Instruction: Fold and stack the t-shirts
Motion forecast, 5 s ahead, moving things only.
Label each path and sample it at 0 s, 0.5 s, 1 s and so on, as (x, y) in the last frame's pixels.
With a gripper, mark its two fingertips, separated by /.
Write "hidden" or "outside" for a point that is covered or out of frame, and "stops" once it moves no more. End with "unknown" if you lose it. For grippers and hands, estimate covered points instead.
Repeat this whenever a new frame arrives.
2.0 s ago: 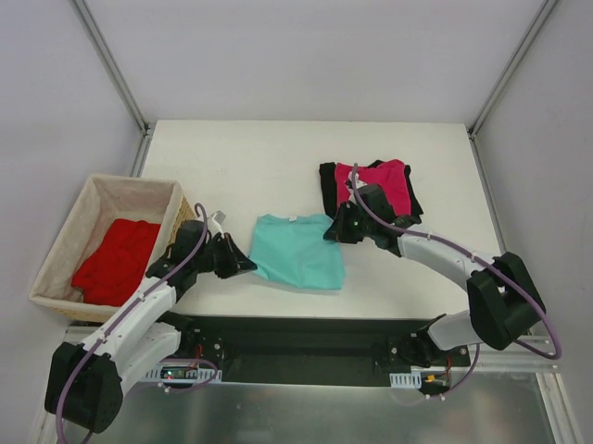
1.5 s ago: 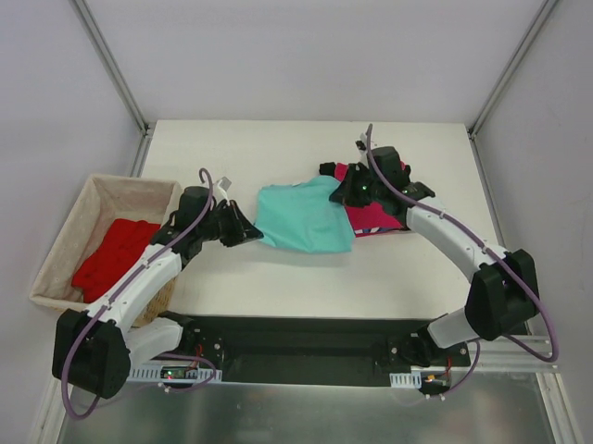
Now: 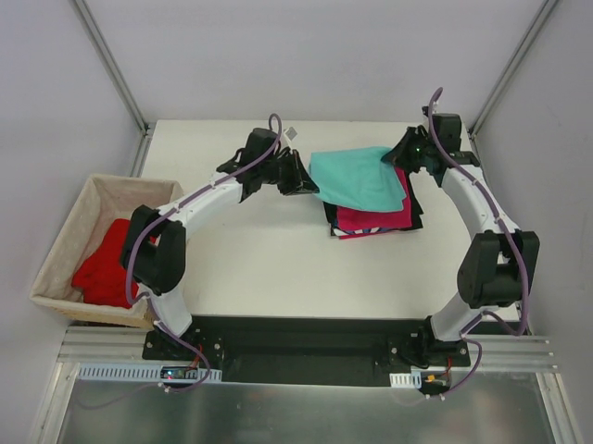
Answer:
teal t-shirt: (359, 179) (365, 177) (370, 176) (373, 179) (375, 181) (374, 184) (373, 187) stops
robot's left gripper: (318, 189)/(319, 189) (328, 190)/(329, 190) (331, 193)/(332, 192) (333, 195)/(333, 195) (339, 202)/(339, 202) (340, 204)/(340, 204) (339, 205)/(340, 205) (325, 224)/(349, 217) (319, 211)/(343, 204) (329, 186)/(351, 179) (336, 182)/(358, 176)
robot's right gripper: (384, 159)/(385, 159) (396, 153)/(396, 153) (397, 161)/(397, 161) (403, 167)/(403, 167) (406, 158)/(407, 158) (403, 165)/(403, 166) (403, 172)/(404, 173) (400, 169)/(414, 182) (416, 137)/(435, 149) (385, 165)/(403, 176) (389, 173)/(408, 183)

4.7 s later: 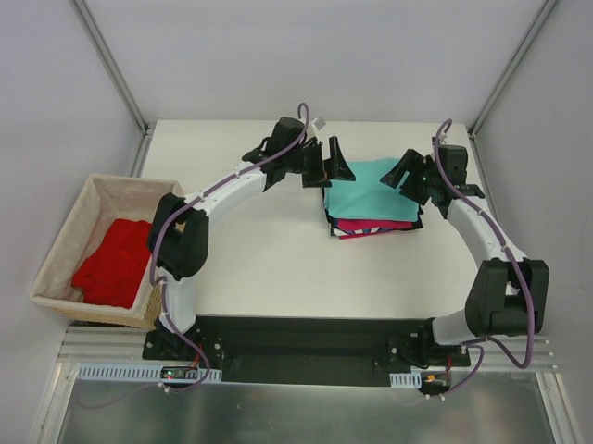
robot's left gripper: (333, 184)/(355, 177) (337, 180)/(359, 173) (338, 177)/(360, 169) (340, 175)/(359, 166) (355, 171)/(372, 162) (357, 191)/(373, 179) (325, 180)/(340, 166) (315, 173)/(331, 160) (339, 149)/(356, 142) (355, 174)/(374, 168) (353, 185)/(372, 178)
robot's right gripper: (382, 179)/(401, 190) (391, 178)/(410, 188) (388, 193)/(407, 204) (385, 200)/(402, 212) (381, 201)/(397, 213) (381, 201)/(397, 213) (380, 200)/(396, 212) (379, 198)/(396, 209) (391, 149)/(411, 158) (386, 162)/(403, 174) (387, 157)/(403, 169)

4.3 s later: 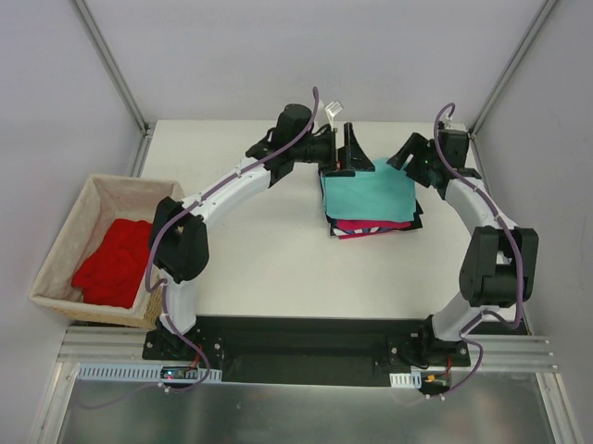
robot's left gripper: (355, 172)/(374, 166) (354, 181)/(373, 175) (354, 188)/(373, 182) (353, 195)/(372, 190) (347, 207)/(367, 202) (343, 221)/(362, 216) (333, 237)/(352, 232) (333, 234)/(352, 228) (334, 213)/(353, 210) (316, 216)/(338, 214) (231, 190)/(265, 185)
robot's right gripper: (389, 161)/(407, 172) (386, 155)/(403, 166) (385, 159)/(400, 171) (381, 166)/(397, 177) (378, 168)/(394, 179) (378, 170)/(394, 181) (375, 171)/(390, 183) (374, 169)/(389, 181) (385, 166)/(405, 178) (359, 163)/(382, 170) (342, 201)/(365, 206)

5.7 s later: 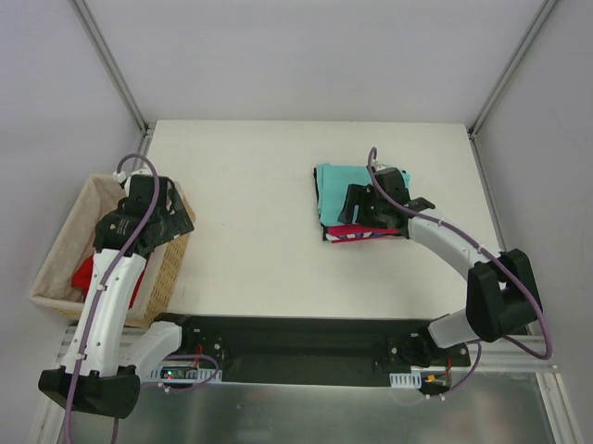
lined wicker basket: (114, 251) (114, 251) (129, 257) (133, 254) (152, 233) (185, 212) (204, 208) (209, 207) stops
red t-shirt: (118, 264) (118, 264) (136, 274) (141, 268) (161, 243) (194, 220) (209, 218) stops
robot's left gripper: (144, 241)/(182, 227) (143, 250)/(180, 237) (176, 246)/(177, 245) (182, 238)/(184, 237) (201, 214)/(203, 214) (241, 205)/(243, 205) (240, 206)/(272, 209) (224, 182)/(259, 183) (212, 192)/(249, 191) (205, 196)/(242, 194) (203, 196)/(241, 194)
robot's right gripper: (340, 218)/(362, 221) (340, 218)/(362, 220) (341, 216)/(364, 218) (340, 216)/(363, 218) (338, 217)/(361, 219) (336, 218)/(359, 220) (337, 219)/(360, 220) (344, 207)/(368, 208) (349, 206)/(375, 204) (355, 203)/(383, 201) (359, 203)/(388, 201)

